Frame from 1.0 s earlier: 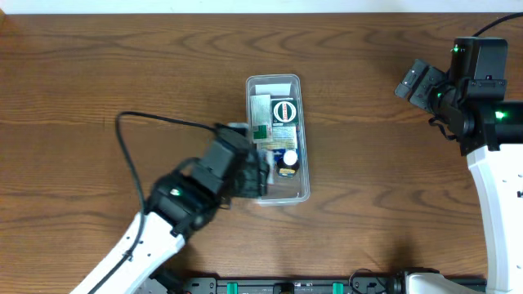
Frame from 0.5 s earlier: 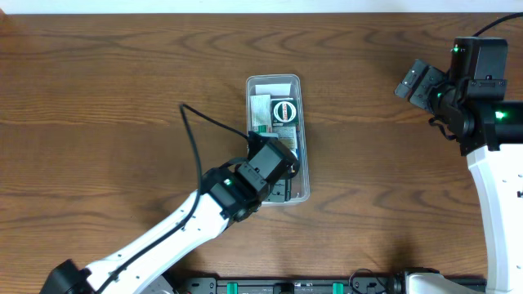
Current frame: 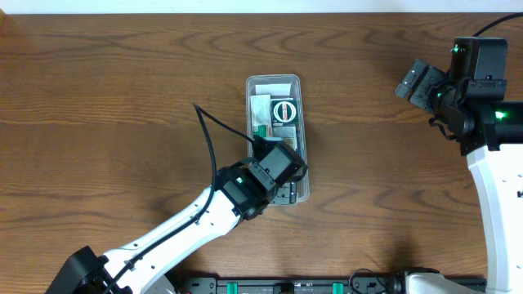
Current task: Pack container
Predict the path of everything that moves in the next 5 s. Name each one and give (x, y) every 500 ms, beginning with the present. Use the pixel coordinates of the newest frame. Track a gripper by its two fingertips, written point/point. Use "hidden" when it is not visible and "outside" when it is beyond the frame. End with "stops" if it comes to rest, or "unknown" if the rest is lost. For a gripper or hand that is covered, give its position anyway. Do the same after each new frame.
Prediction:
robot's left gripper: (264, 181)/(294, 184) (260, 168)/(299, 171) (157, 131)/(202, 122) (124, 119)/(171, 112) (125, 119)/(172, 113) (125, 119)/(172, 113) (113, 119)/(163, 112) (81, 154)/(138, 142) (104, 179)/(152, 168) (130, 176)/(173, 170) (134, 176)/(176, 170)

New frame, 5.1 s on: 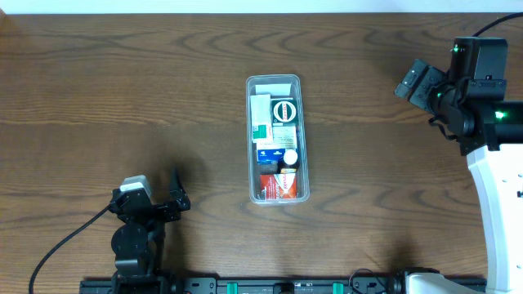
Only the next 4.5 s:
robot's right gripper: (408, 78)/(447, 102) (408, 78)/(447, 102) (410, 79)/(449, 102) (447, 110)/(490, 135) (438, 159)/(481, 179) (399, 175)/(444, 182) (391, 178)/(434, 183) stops

